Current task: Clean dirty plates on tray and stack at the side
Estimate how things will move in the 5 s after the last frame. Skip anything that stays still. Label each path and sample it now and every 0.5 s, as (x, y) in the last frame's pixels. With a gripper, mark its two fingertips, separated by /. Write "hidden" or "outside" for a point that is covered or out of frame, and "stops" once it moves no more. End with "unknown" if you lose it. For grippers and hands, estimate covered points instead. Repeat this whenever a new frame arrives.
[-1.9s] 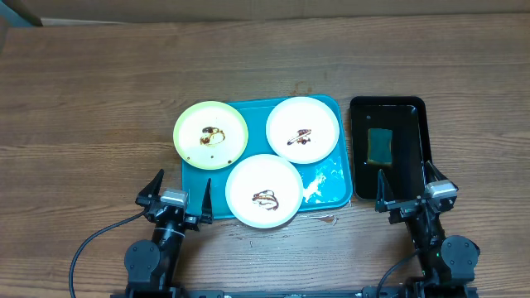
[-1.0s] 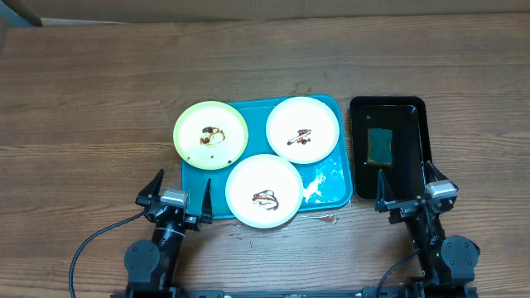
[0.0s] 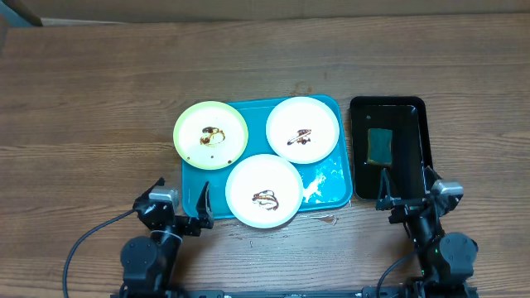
robot's left gripper: (165, 180)/(207, 183) (163, 178)/(206, 180) (178, 176)/(217, 174) (215, 194)/(237, 194) (225, 199)/(230, 199) (229, 197)/(229, 197) stops
robot's right gripper: (383, 171)/(425, 169) (388, 166)/(430, 173) (387, 146)/(430, 157) (386, 146)/(428, 157) (386, 146)/(428, 157) (390, 141)/(425, 149) (388, 132)/(416, 137) (375, 141)/(394, 144) (374, 145)/(390, 147) (380, 150)/(383, 150) (382, 148)/(384, 148)

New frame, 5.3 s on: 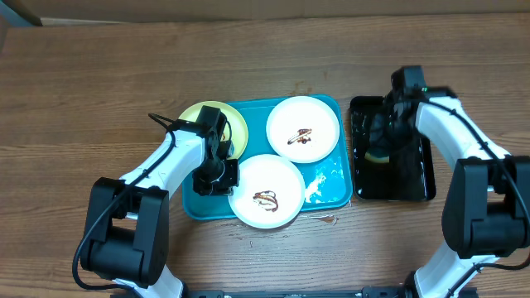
green and yellow sponge: (378, 145) (377, 147) (378, 139) (384, 126) (395, 122) (409, 125) (405, 126) (386, 134) (329, 161) (272, 187) (261, 190)
robot's right gripper: (380, 146)/(381, 146) (378, 157)/(379, 157) (380, 141)/(381, 142) (390, 127)/(391, 128) (399, 122)/(400, 122) (420, 126)/(421, 126) (423, 128)/(424, 129) (391, 129)/(391, 129) (326, 149)/(326, 149) (273, 188)/(274, 187) (261, 192)/(261, 192)

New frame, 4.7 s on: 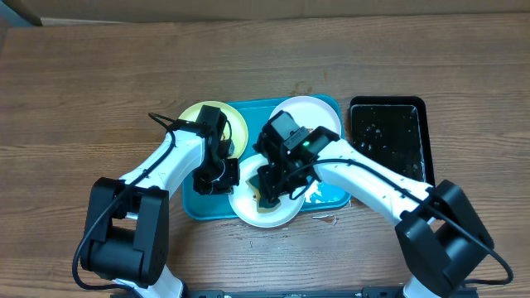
green and yellow sponge: (263, 190) (260, 190) (277, 187) (276, 178) (282, 180) (284, 182) (285, 184) (284, 181) (279, 173) (278, 170) (281, 174)
robot's right gripper: (265, 193)/(265, 193) (257, 192)/(257, 192) (277, 192)/(277, 192) (280, 183)/(280, 183) (284, 181)/(284, 180) (267, 189)/(267, 189) (292, 181)/(293, 181) (269, 173)/(270, 173) (290, 185)/(291, 184) (287, 180)/(288, 180) (286, 184)/(287, 184)

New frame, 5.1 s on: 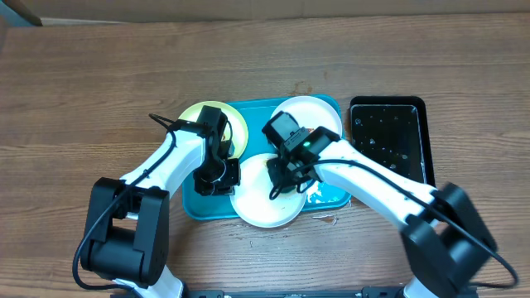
white plate: (268, 190) (255, 179) (248, 164) (250, 142) (243, 134) (238, 129) (246, 128) (225, 135) (165, 132) (110, 140) (120, 151)
green and yellow sponge: (282, 175) (330, 159) (365, 145) (378, 135) (380, 132) (380, 133) (380, 133) (382, 129) (393, 119) (391, 122) (390, 127)
robot's left gripper: (232, 193)/(232, 193) (217, 177)/(218, 177) (207, 166)/(207, 166) (213, 150)/(213, 150) (213, 141)/(213, 141) (210, 139)/(210, 139) (217, 138)/(217, 138) (198, 145)/(198, 145) (131, 146)/(131, 146) (81, 163)/(81, 163) (90, 177)/(93, 173)
robot's right gripper: (284, 178)/(285, 177) (341, 150)/(342, 150) (374, 144)/(375, 144) (387, 134)/(388, 134) (387, 134)/(388, 134) (387, 134)/(388, 134) (387, 135)/(388, 135) (389, 130)/(389, 130) (396, 121)/(397, 121) (393, 125)/(393, 125) (393, 129)/(393, 129)

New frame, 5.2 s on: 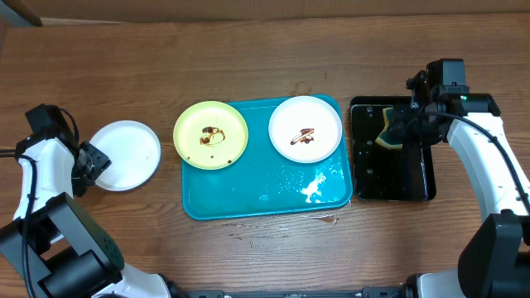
yellow-green plate: (210, 135) (210, 135) (210, 135) (219, 143) (230, 154) (241, 164) stops
green and yellow sponge: (389, 129) (389, 127) (390, 133) (391, 135) (392, 135) (393, 135) (385, 146) (384, 151) (384, 153) (379, 148) (366, 132)
robot's left gripper: (87, 186)/(103, 169) (135, 147)/(154, 132) (159, 127)/(182, 121) (177, 141)/(177, 140) (183, 155)/(183, 155) (204, 166)/(204, 166) (208, 169)/(208, 169) stops
robot's right gripper: (393, 129)/(393, 130) (393, 127)/(393, 127) (393, 133)/(393, 133) (393, 137)/(393, 137) (395, 137)/(395, 137) (397, 135)/(397, 135) (388, 146)/(388, 146) (380, 155)/(385, 156) (387, 145)/(388, 146) (382, 156)/(383, 156) (361, 135)/(362, 135)

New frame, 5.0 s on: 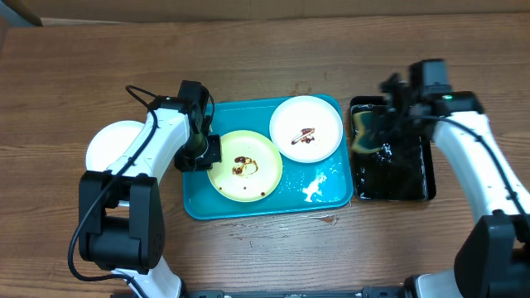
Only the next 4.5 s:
yellow-green plate: (245, 166) (248, 170) (248, 171) (249, 173) stops
green and yellow sponge: (366, 132) (267, 151) (245, 172) (243, 174) (241, 176) (248, 178) (262, 180) (247, 179) (263, 166) (276, 166)
robot's left gripper: (210, 169)/(210, 168) (213, 173)/(213, 173) (214, 173)/(214, 173) (216, 177)/(216, 177) (216, 180)/(216, 180) (216, 180)/(216, 180) (217, 180)/(217, 180) (214, 181)/(214, 181) (215, 181)/(216, 181) (218, 181)/(218, 181)
robot's right gripper: (361, 135)/(362, 135) (267, 153)/(268, 153) (244, 173)/(244, 172) (262, 168)/(263, 168) (250, 181)/(251, 181) (260, 164)/(261, 164) (271, 179)/(272, 179) (237, 187)/(238, 187) (270, 157)/(270, 157) (286, 180)/(286, 180)

